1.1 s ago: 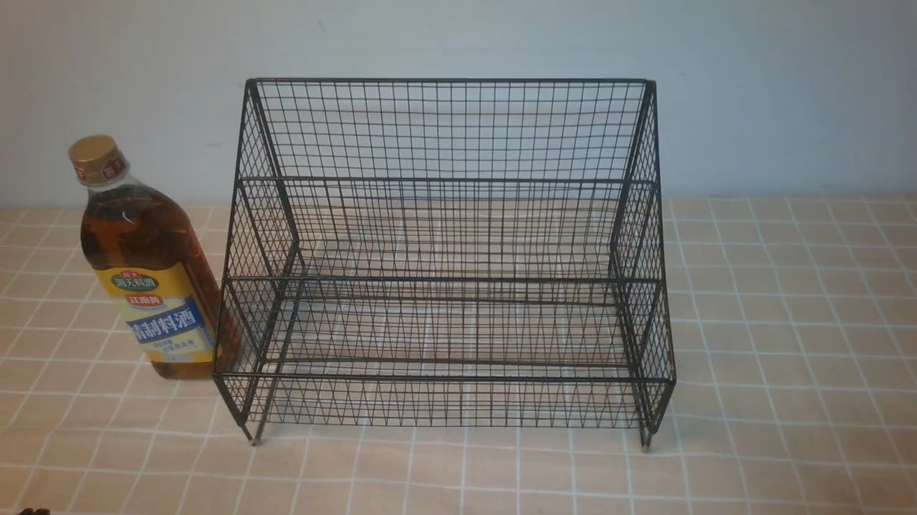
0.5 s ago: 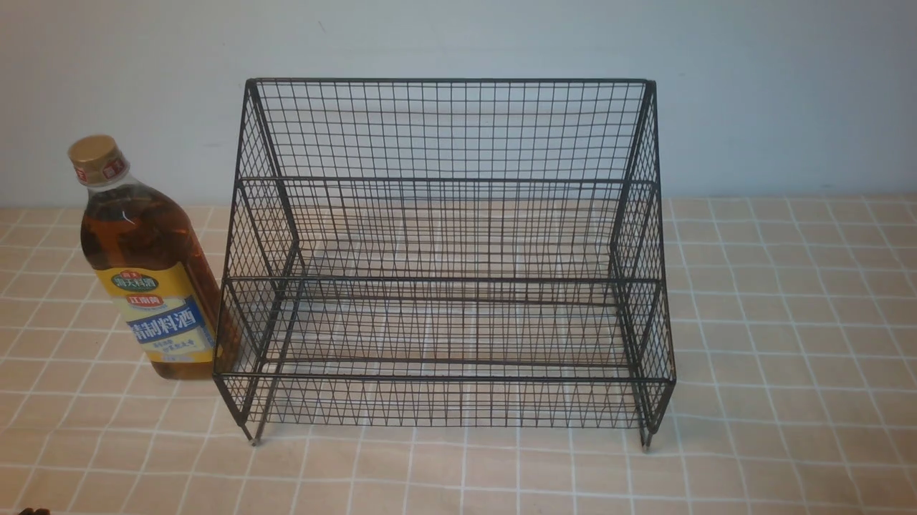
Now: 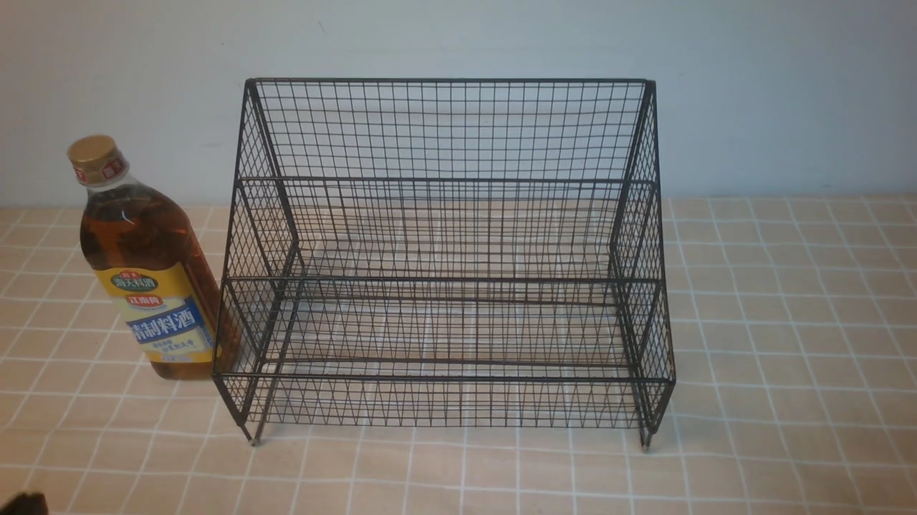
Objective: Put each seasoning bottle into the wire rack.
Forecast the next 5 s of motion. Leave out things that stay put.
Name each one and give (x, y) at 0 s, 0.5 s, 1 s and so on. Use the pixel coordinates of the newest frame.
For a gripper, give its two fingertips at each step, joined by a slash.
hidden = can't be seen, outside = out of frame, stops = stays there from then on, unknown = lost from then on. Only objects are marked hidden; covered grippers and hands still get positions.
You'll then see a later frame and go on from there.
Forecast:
cooking wine bottle with yellow label: (149, 267) (149, 267) (149, 267) (154, 267) (141, 270) (113, 211) (155, 113) (266, 144) (303, 203) (319, 225) (326, 227)
robot's left gripper: (39, 510)/(39, 510) outside outside/(11, 220) (42, 170)/(123, 165) (94, 157)/(134, 153) (11, 41)/(61, 38) outside outside (281, 107)/(317, 107) (280, 113)/(327, 114) (231, 63)/(305, 69)

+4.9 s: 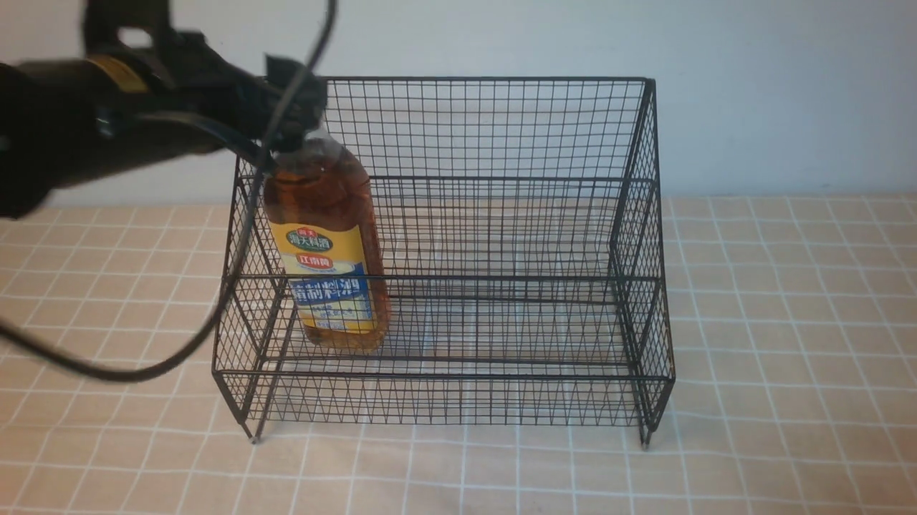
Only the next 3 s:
robot's left gripper: (247, 85)/(324, 92) (182, 222)/(189, 223) (20, 437)/(20, 437) outside (43, 494)/(43, 494) outside outside

